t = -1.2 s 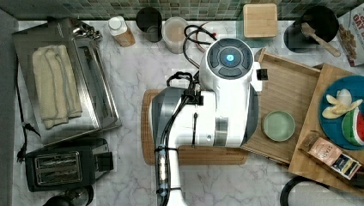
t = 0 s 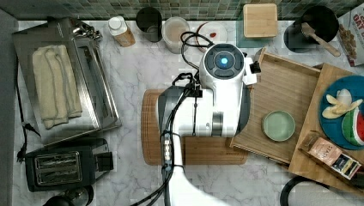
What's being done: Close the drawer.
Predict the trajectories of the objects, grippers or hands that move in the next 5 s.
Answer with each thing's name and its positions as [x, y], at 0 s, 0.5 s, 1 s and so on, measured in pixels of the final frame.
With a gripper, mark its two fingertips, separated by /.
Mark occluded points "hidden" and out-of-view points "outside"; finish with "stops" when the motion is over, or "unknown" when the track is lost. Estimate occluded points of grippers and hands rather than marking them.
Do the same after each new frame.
wooden drawer: [276, 108] [276, 108] [276, 108] [276, 108] [276, 108] [276, 108] [283, 110] [299, 116] [316, 121] [335, 128] [335, 128]
gripper: [218, 91]/[213, 88] [215, 88]/[210, 86] [217, 87]/[212, 85] [218, 84]/[214, 82] [221, 87]/[217, 85] [224, 88]/[220, 86] [234, 91]/[229, 89] [250, 95]/[245, 94] [274, 100]/[270, 99] [296, 106]/[291, 105] [295, 105]/[290, 104]

